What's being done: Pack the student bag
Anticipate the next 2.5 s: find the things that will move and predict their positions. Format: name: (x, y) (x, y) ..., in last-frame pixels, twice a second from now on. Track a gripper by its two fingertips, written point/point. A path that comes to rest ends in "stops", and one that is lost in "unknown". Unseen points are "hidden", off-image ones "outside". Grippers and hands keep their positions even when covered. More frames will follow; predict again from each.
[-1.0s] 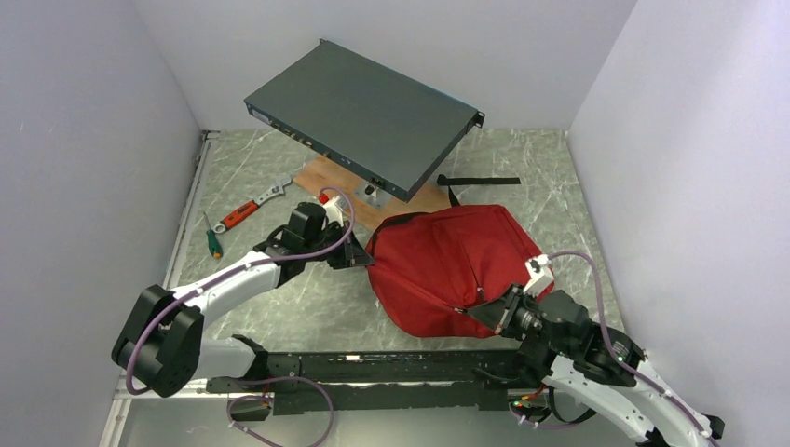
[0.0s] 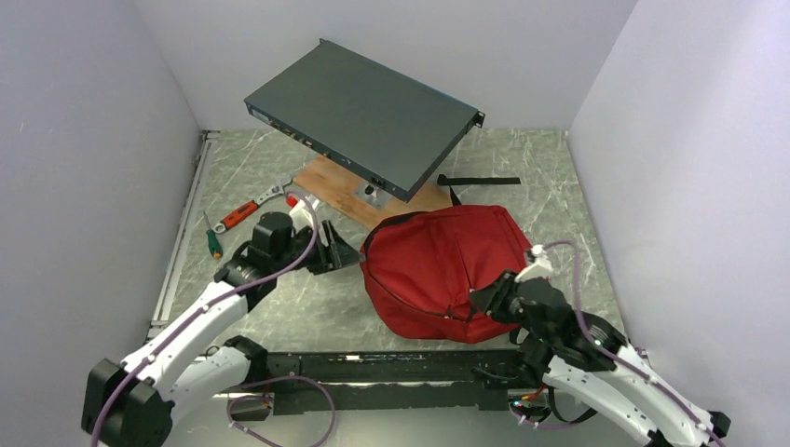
robot's left gripper: (349, 261)/(363, 258) (382, 319)/(398, 306) (390, 311)/(398, 306) (395, 310)/(397, 309) (384, 311)/(384, 311) (378, 315)/(387, 310)
robot's right gripper: (470, 294)/(476, 296) (437, 330)/(442, 330) (435, 323)/(444, 325) (441, 321)/(443, 321) (465, 307)/(465, 307) (470, 289)/(482, 293)

